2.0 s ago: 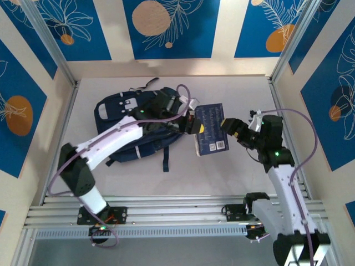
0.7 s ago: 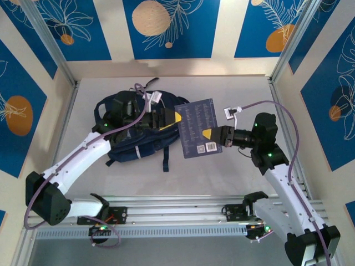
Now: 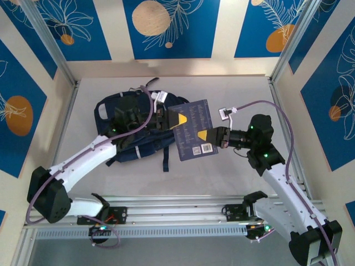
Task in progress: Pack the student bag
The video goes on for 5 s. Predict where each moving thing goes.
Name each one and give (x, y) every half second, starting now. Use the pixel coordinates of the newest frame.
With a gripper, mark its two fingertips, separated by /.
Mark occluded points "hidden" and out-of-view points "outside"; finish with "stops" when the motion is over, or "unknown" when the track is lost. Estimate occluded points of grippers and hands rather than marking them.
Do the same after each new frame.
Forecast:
dark blue book: (194, 130) (186, 120) (182, 115) (182, 118) (189, 122) (208, 130) (223, 139) (224, 142) (224, 143) (226, 142) (210, 144)
navy blue backpack: (143, 125) (143, 125) (143, 125) (143, 125) (143, 125) (143, 125) (143, 125) (144, 125) (147, 124) (155, 124) (165, 128)
robot's left gripper: (186, 120)/(187, 120) (180, 118)/(180, 117) (172, 109)/(172, 108) (172, 112)/(172, 111) (171, 115)/(172, 114) (149, 114)/(158, 109) (160, 109)/(168, 104) (165, 103)/(171, 100) (169, 103)/(169, 103) (173, 103)/(173, 103) (168, 102)/(168, 102)
robot's right gripper: (199, 133)/(199, 133) (202, 132)/(205, 133) (191, 129)/(193, 131) (190, 119)/(191, 122) (190, 122)/(191, 122) (217, 131)/(218, 132) (227, 139)/(228, 140) (227, 143)/(229, 143) (227, 143)/(229, 144) (230, 141)/(232, 142) (215, 142)/(216, 142)

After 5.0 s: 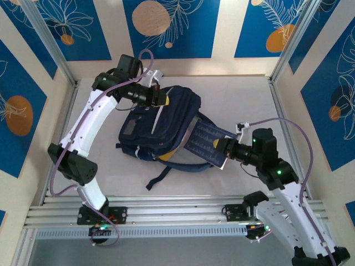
dark blue book: (210, 144) (191, 137) (172, 131) hidden hidden hidden hidden hidden hidden hidden hidden
navy blue backpack: (165, 128) (166, 129) (167, 130) (167, 127) (165, 125) (165, 127) (169, 132) (172, 137) (170, 138) (170, 138) (173, 137)
robot's left gripper: (168, 102)/(168, 102) (168, 103)/(168, 103) (169, 102)/(169, 102) (170, 100)/(170, 100) (164, 97)/(164, 97) (164, 101)/(164, 101) (190, 116)/(190, 116) (190, 126)/(190, 126) (165, 136)/(173, 138) (118, 163)/(130, 153) (126, 149)/(136, 138)
robot's right gripper: (215, 142)/(216, 142) (205, 134)/(206, 135) (183, 130)/(184, 131) (152, 119)/(158, 125) (165, 119)/(177, 127) (193, 119)/(206, 128) (204, 140)/(216, 144) (218, 141)/(232, 145) (218, 128)/(229, 136) (209, 127)/(220, 133) (206, 141)/(218, 146)

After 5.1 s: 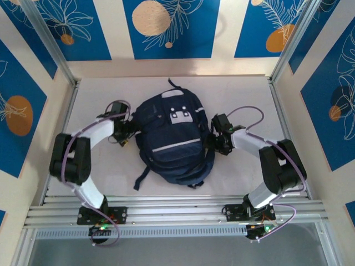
navy blue backpack: (174, 136) (180, 130) (181, 130) (181, 130) (181, 130) (181, 130) (179, 128) (180, 123) (185, 121) (192, 119) (194, 119)
robot's left gripper: (129, 141)/(139, 131) (162, 101)/(175, 96) (140, 132)/(153, 129) (144, 161)/(156, 161) (132, 159)/(145, 158) (130, 159)/(143, 158) (143, 158)/(153, 158) (158, 160)/(166, 161) (162, 154)/(172, 156) (165, 150)/(174, 152) (168, 148)/(177, 149)
robot's right gripper: (205, 145)/(218, 149) (171, 160)/(184, 161) (187, 151)/(198, 151) (189, 153)/(202, 148) (175, 137)/(185, 136) (157, 137)/(161, 137) (157, 128)/(157, 128) (159, 112)/(159, 112) (169, 113)/(169, 113) (173, 108)/(173, 108) (173, 109)/(173, 109)

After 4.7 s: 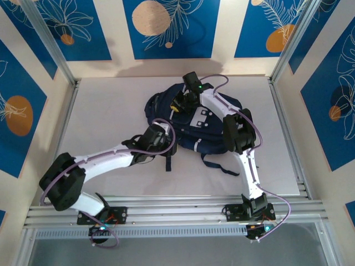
navy blue backpack: (194, 119) (194, 119) (194, 119) (196, 120) (199, 121) (201, 122) (203, 123) stops
robot's left gripper: (165, 144)/(175, 146) (171, 147)/(179, 149) (174, 147)/(181, 148) (174, 145)/(175, 145) (172, 145)/(173, 145) (175, 150)/(175, 150) (178, 153)/(178, 153) (179, 152)/(179, 152) stops
robot's right gripper: (173, 108)/(173, 108) (173, 108)/(174, 109) (174, 108)/(174, 108) (173, 108)/(173, 108) (174, 108)/(174, 108) (176, 109)/(184, 114) (194, 120)/(204, 124) (201, 136)/(207, 141) (199, 149)/(211, 162) (208, 151)/(210, 154) (212, 153)/(212, 153)

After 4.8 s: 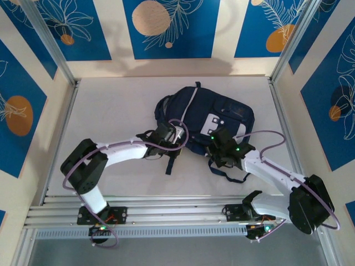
navy blue backpack: (204, 123) (204, 123) (204, 123) (204, 123) (204, 122) (205, 122) (204, 122) (204, 123) (202, 124) (190, 118) (192, 118)
robot's left gripper: (180, 150)/(180, 150) (182, 150)/(182, 150) (179, 148)/(187, 151) (181, 148)/(188, 151) (185, 144)/(186, 145) (183, 144)/(183, 144) (179, 147)/(179, 147) (176, 147)/(176, 147) (171, 149)/(171, 149) (172, 154)/(172, 154) (179, 159)/(179, 159)
robot's right gripper: (210, 152)/(210, 152) (212, 153)/(212, 153) (212, 153)/(212, 153) (211, 151)/(211, 151) (209, 148)/(209, 148) (210, 148)/(210, 148) (213, 149)/(213, 149) (218, 149)/(218, 149) (227, 144)/(227, 144) (223, 123)/(231, 131) (201, 149)/(207, 156)

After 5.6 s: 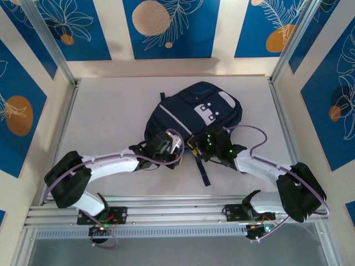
navy blue backpack: (192, 119) (193, 119) (195, 120) (197, 121) (199, 123) (201, 124) (201, 124) (202, 124) (206, 126) stops
robot's right gripper: (189, 143)/(192, 148) (192, 147)/(193, 147) (199, 148)/(199, 148) (206, 148)/(206, 148) (216, 147)/(217, 147) (203, 143)/(211, 150) (194, 154)/(200, 162) (200, 156)/(200, 156) (214, 157)/(214, 157) (217, 154)/(225, 161) (201, 159)/(208, 168)

